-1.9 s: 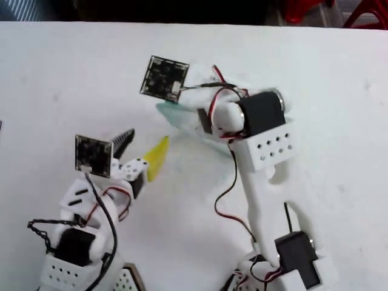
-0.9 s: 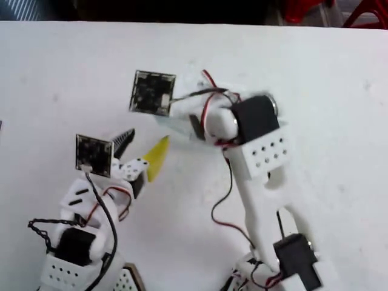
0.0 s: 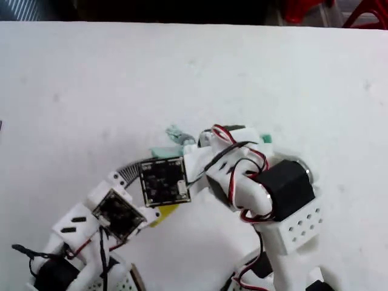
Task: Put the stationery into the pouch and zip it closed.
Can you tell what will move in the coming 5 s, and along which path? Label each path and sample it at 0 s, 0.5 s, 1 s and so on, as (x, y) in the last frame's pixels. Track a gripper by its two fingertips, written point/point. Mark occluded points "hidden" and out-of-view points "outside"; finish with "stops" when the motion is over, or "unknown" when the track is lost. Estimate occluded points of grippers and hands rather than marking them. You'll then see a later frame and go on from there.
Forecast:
mesh zipper pouch with teal trim: (209, 152) (209, 154) (199, 159) (178, 145) (168, 137) (169, 140) (171, 143) (173, 145) (176, 148) (173, 150) (182, 144)
left gripper: (155, 158)/(187, 193) (152, 153)/(179, 192) (155, 153)/(174, 182) (154, 150)/(165, 162) (154, 151)/(164, 156) (158, 155)/(168, 160) (161, 157)/(171, 164) (160, 156)/(179, 171) (159, 154)/(187, 177) (163, 150)/(177, 164) (169, 148)/(178, 156)
right gripper: (204, 152)/(203, 144) (204, 153)/(202, 146) (196, 159)/(193, 151) (189, 154)/(184, 125) (182, 134)/(198, 92) (174, 122)/(201, 90) (169, 119)/(189, 101) (164, 126)/(179, 112) (159, 132)/(169, 123) (159, 134)/(167, 127) (177, 125)/(183, 120)

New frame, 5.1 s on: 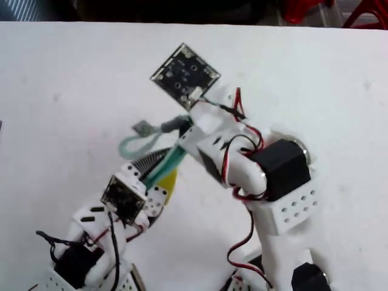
mesh zipper pouch with teal trim: (184, 142) (176, 130) (179, 138) (171, 134) (165, 130) (161, 133) (148, 149) (139, 156) (137, 127) (143, 135) (150, 153)
left gripper: (170, 148)/(178, 154) (162, 147)/(173, 149) (164, 154)/(178, 155) (156, 151)/(169, 152) (149, 149)/(163, 149) (147, 150)/(165, 152) (134, 149)/(172, 161) (128, 149)/(149, 149) (126, 123)/(141, 121) (149, 130)/(160, 132) (178, 146)/(186, 153)
right gripper: (181, 123)/(186, 118) (178, 98)/(184, 96) (207, 88)/(213, 85) (229, 95)/(236, 92) (235, 101)/(245, 96) (186, 110)/(205, 97) (171, 135)/(191, 117) (176, 126)/(198, 106) (181, 133)/(199, 113) (173, 136)/(191, 119) (163, 137)/(180, 123)

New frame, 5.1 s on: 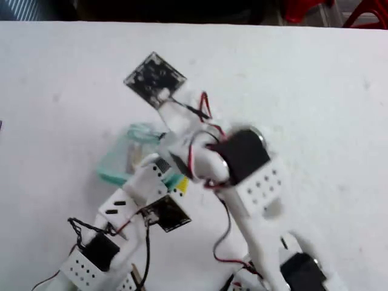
mesh zipper pouch with teal trim: (152, 157) (152, 156) (153, 156) (154, 155) (156, 153) (155, 153) (154, 154) (154, 154) (153, 154) (151, 151) (151, 143)
left gripper: (184, 150)/(191, 158) (184, 150)/(191, 158) (185, 151)/(192, 160) (187, 151)/(192, 160) (186, 150)/(191, 158) (186, 149)/(191, 157) (186, 149)/(191, 157) (186, 150)/(191, 158) (186, 153)/(192, 161) (183, 149)/(189, 157) (171, 142)/(180, 149)
right gripper: (161, 137)/(178, 124) (161, 133)/(174, 123) (166, 134)/(173, 129) (178, 129)/(184, 125) (188, 118)/(195, 114) (180, 123)/(186, 118) (175, 126)/(181, 122) (172, 129)/(178, 125) (176, 142)/(183, 138) (172, 123)/(179, 119) (169, 103)/(176, 99)

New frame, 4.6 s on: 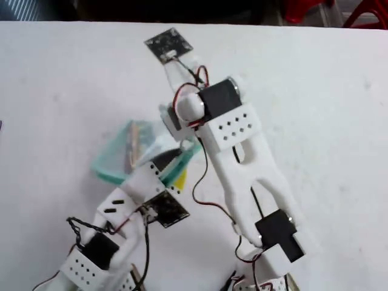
mesh zipper pouch with teal trim: (150, 150) (151, 141) (151, 132) (145, 122) (148, 119) (150, 119) (150, 119) (150, 119) (147, 117) (120, 89) (141, 91)
left gripper: (182, 149)/(189, 156) (168, 141)/(177, 147) (154, 133)/(166, 138) (133, 128)/(148, 127) (135, 128)/(149, 127) (136, 129)/(149, 129) (136, 129)/(150, 129) (135, 130)/(149, 130) (133, 126)/(146, 127) (112, 90)/(124, 93) (156, 71)/(167, 75)
right gripper: (171, 118)/(178, 113) (169, 99)/(175, 95) (166, 81)/(173, 77) (157, 70)/(164, 67) (162, 53)/(170, 49) (180, 39)/(187, 36) (187, 29)/(194, 26) (194, 32)/(211, 26) (233, 57)/(275, 45) (288, 126)/(331, 127) (282, 155)/(315, 158)

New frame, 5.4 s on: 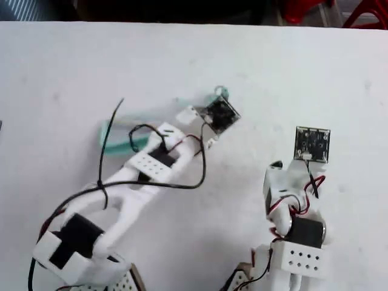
mesh zipper pouch with teal trim: (161, 126) (163, 139) (166, 152) stops
left gripper: (202, 116)/(209, 122) (151, 94)/(183, 109) (99, 72)/(157, 97) (78, 95)/(122, 113) (65, 128)/(83, 137) (75, 140)/(78, 142) (102, 152)/(106, 154) (109, 177)/(113, 178) (109, 183)/(114, 185) stops
right gripper: (279, 161)/(310, 164) (274, 157)/(306, 158) (270, 154)/(302, 152) (274, 167)/(309, 163) (279, 186)/(320, 178) (269, 178)/(307, 170) (246, 160)/(274, 156) (242, 191)/(269, 188) (242, 199)/(269, 197) stops

